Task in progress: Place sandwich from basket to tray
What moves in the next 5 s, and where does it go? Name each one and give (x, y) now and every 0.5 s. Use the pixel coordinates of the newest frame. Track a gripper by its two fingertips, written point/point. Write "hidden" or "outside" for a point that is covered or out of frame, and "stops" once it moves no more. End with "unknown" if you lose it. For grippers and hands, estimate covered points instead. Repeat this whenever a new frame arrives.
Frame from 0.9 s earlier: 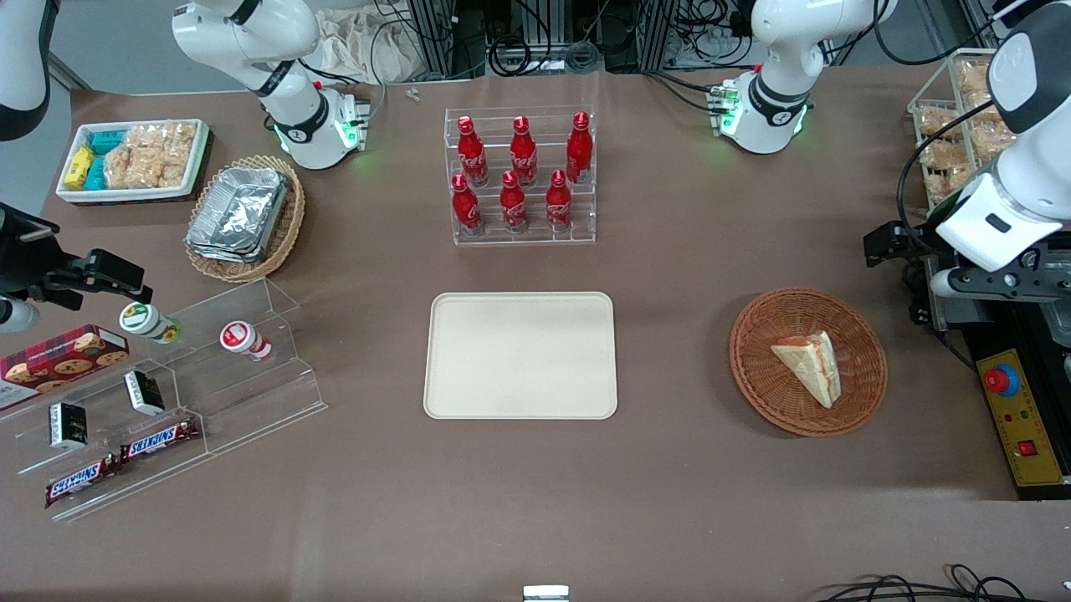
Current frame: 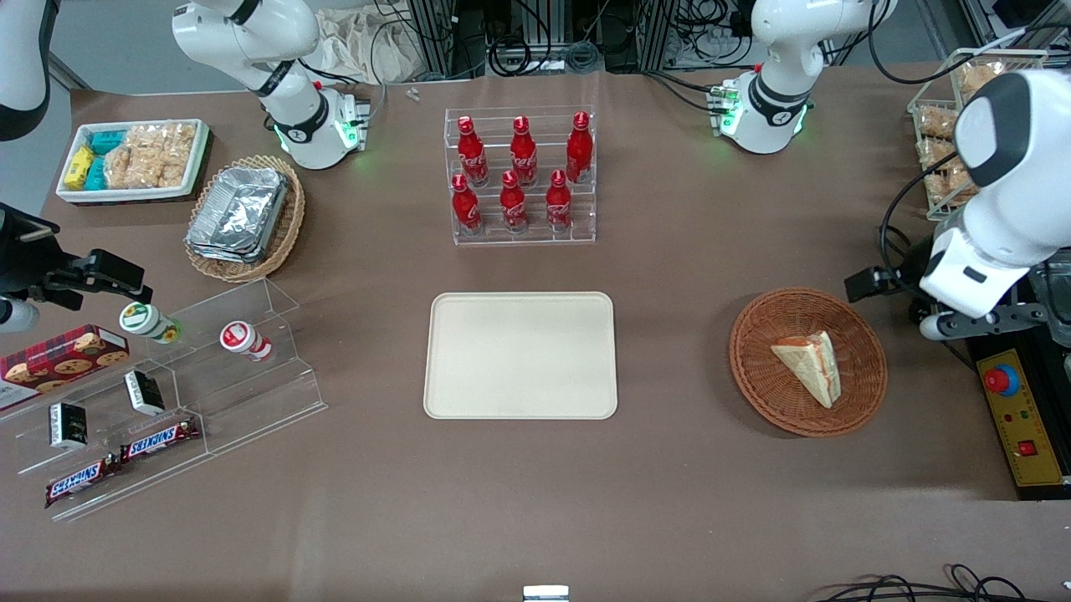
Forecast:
triangular sandwich: (810, 365) (810, 365) (810, 365) (810, 365) (810, 365) (810, 365) (814, 366) (828, 351) (795, 330) (686, 331) (612, 342)
gripper: (852, 304)/(910, 297) (837, 341)/(885, 321) (815, 366)/(856, 342) (806, 367)/(844, 343) (804, 366)/(841, 342) (797, 368)/(829, 347) (805, 365)/(815, 359) (829, 352)/(836, 348) (815, 307)/(825, 302) (681, 300)/(691, 299) (599, 324)/(607, 323)

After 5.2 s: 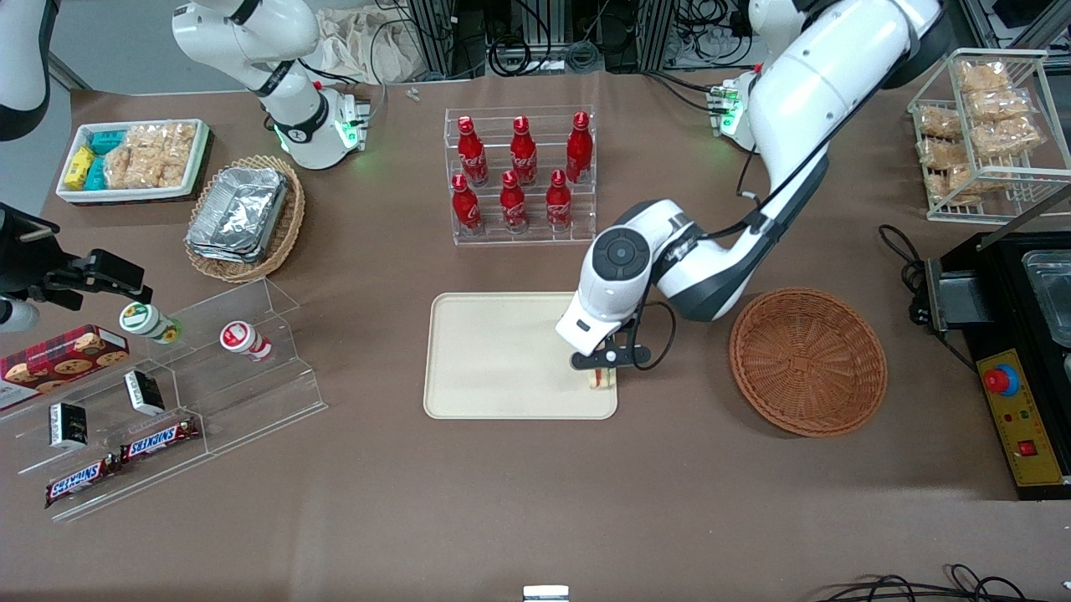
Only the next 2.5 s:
gripper: (592, 339)/(601, 338) (595, 354)/(603, 353) (586, 350)/(598, 349) (573, 354)/(615, 352) (624, 346)/(676, 332) (713, 333)/(771, 318)

